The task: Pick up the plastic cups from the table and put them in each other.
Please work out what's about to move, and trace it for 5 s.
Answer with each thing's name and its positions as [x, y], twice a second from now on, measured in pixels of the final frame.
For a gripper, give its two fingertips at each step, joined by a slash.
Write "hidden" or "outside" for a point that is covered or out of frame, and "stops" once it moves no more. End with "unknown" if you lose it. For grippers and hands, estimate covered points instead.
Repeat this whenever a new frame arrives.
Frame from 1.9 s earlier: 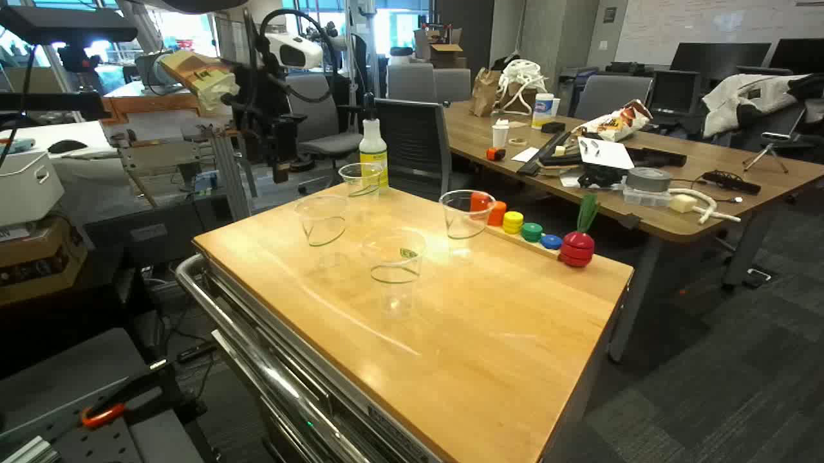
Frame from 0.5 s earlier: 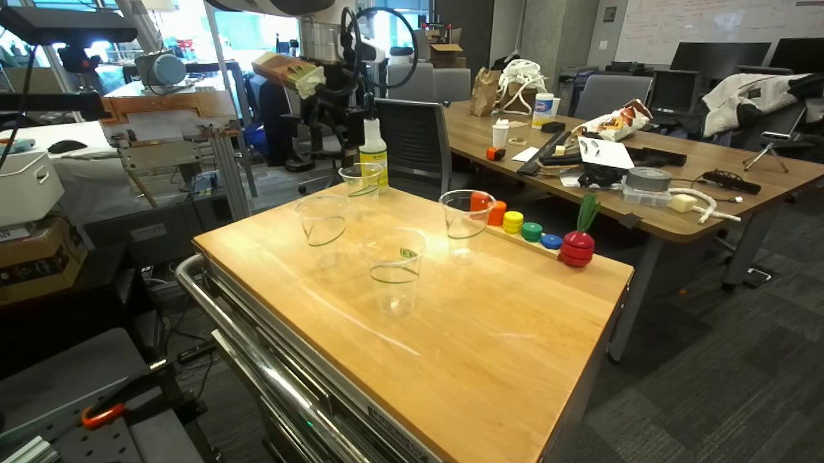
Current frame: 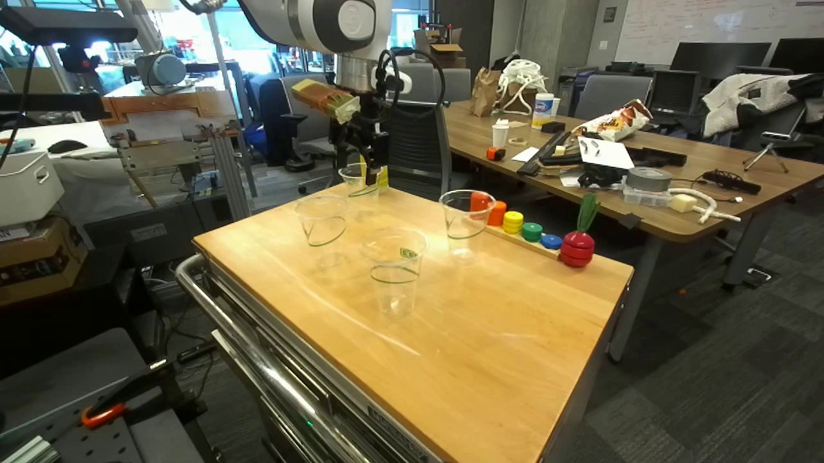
clear plastic cup with green stripe: [362, 190] [359, 192] [357, 192] [378, 168] [413, 130] [434, 134] [446, 165] [458, 206] [462, 227] stops
gripper: [370, 184]/[343, 170] [375, 196]/[358, 188] [370, 192]/[368, 191] [368, 182]/[367, 181] [418, 129]/[417, 127] [450, 129]/[450, 128] [456, 168]/[455, 167] [459, 201]/[458, 195] [469, 212]/[461, 191] [472, 228]/[461, 204] [474, 240]/[467, 224]

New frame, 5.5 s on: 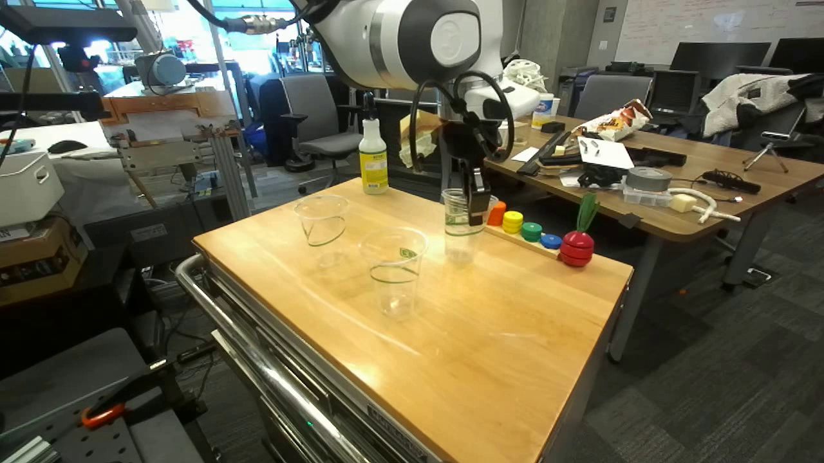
clear plastic cup with green stripe: [464, 223] [450, 197] [436, 169] [401, 141] [388, 169] [384, 212] [384, 253] [386, 269] [386, 269] [390, 265] [387, 256]
clear plastic cup with green stripe: [462, 226] [449, 201] [436, 174] [402, 146] [389, 175] [384, 217] [384, 258] [386, 273] [386, 273] [390, 269] [387, 260]
gripper: [476, 226]/[475, 224] [460, 214]/[460, 212] [457, 179]/[456, 177] [410, 143]/[410, 141] [389, 161]/[389, 158] [386, 224]/[386, 221] [386, 253]/[387, 238] [385, 263]/[385, 223] [384, 287]/[383, 244] [397, 283]/[396, 261] [391, 260]/[391, 256]

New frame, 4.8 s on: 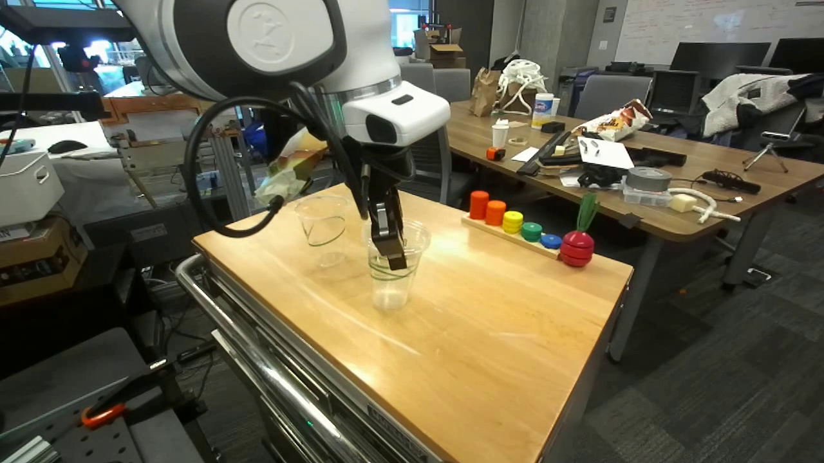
clear plastic cup with green stripe: [394, 261] [376, 248] [367, 182] [358, 113] [343, 124] [329, 153] [317, 171] [313, 187] [313, 194] [315, 218] [317, 224]
clear plastic cup with green stripe: [394, 265] [376, 252] [367, 186] [360, 117] [345, 128] [330, 157] [318, 175] [314, 191] [314, 198] [316, 221] [318, 226]
clear plastic cup with green stripe: [393, 269] [375, 256] [367, 190] [361, 122] [345, 133] [331, 162] [319, 180] [315, 196] [314, 203] [316, 225] [318, 230]
gripper: [399, 268]/[398, 262] [381, 250]/[381, 246] [402, 180]/[400, 177] [375, 87]/[374, 86] [347, 100]/[346, 98] [343, 151]/[341, 148] [332, 164]/[330, 162] [326, 186]/[323, 183] [331, 188]/[328, 186] [330, 200]/[314, 185] [330, 206]/[301, 179]

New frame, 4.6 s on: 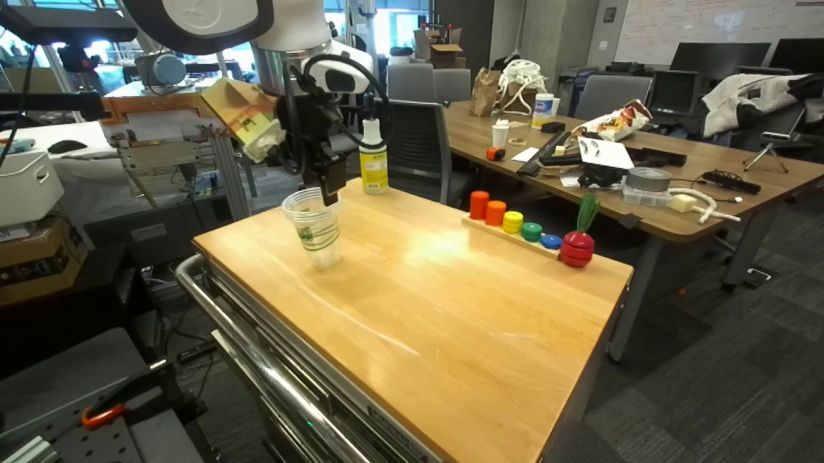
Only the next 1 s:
gripper: [330, 203]/[312, 185] [327, 199]/[299, 173] [296, 102]/[272, 91]

